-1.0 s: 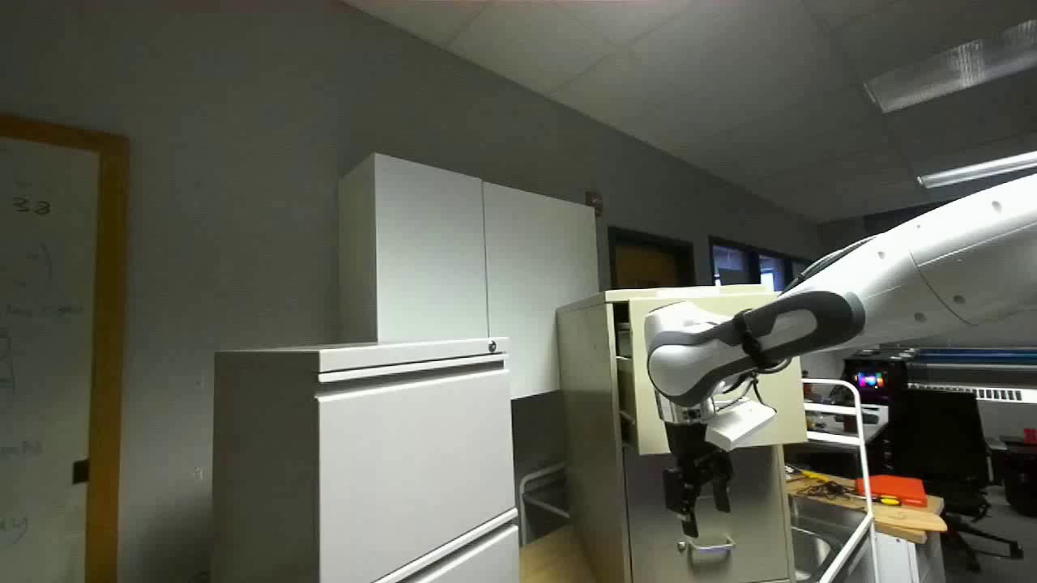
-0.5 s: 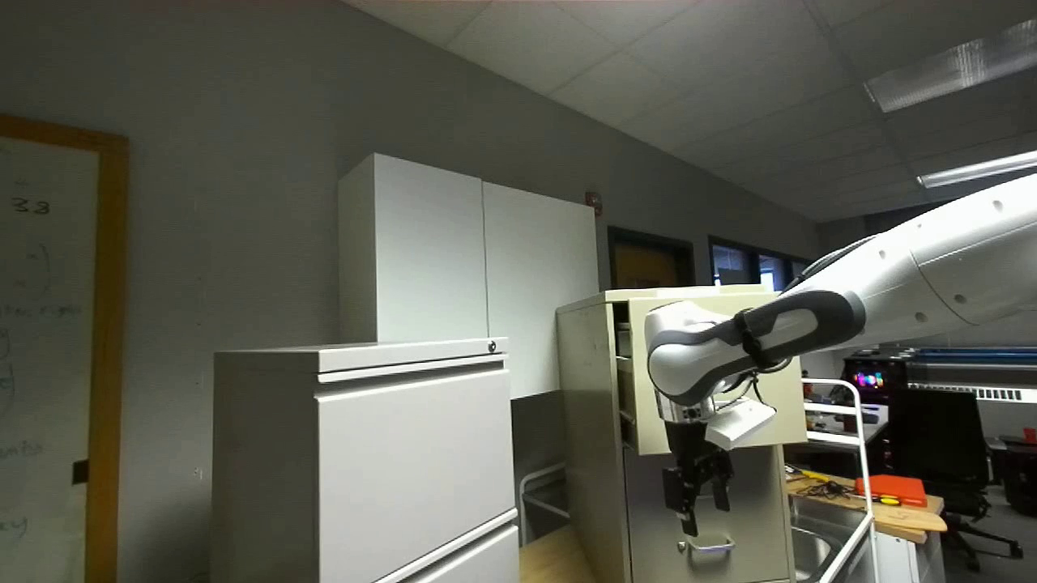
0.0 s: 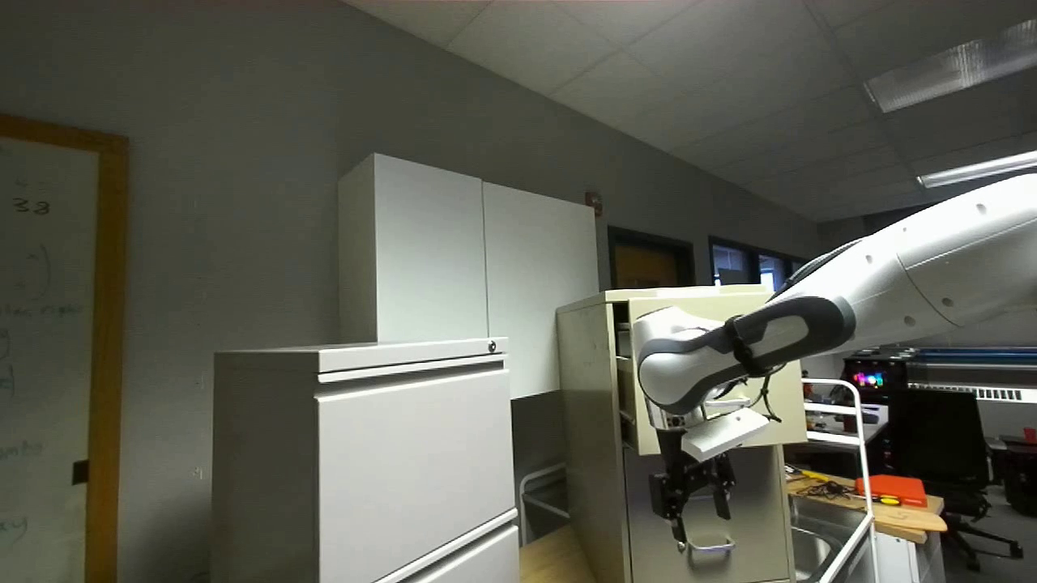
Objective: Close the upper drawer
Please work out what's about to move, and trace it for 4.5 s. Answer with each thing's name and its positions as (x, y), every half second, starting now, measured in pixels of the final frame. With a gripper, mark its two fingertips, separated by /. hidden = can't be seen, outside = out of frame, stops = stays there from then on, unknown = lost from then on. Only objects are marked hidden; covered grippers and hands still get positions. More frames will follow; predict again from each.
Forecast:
gripper: (726, 517)/(686, 538) (691, 491)/(661, 505) (665, 441)/(659, 443) (671, 396)/(671, 396) (667, 389)/(667, 389) (665, 389)/(665, 389) (660, 387)/(659, 387) (656, 386)/(656, 386) stops

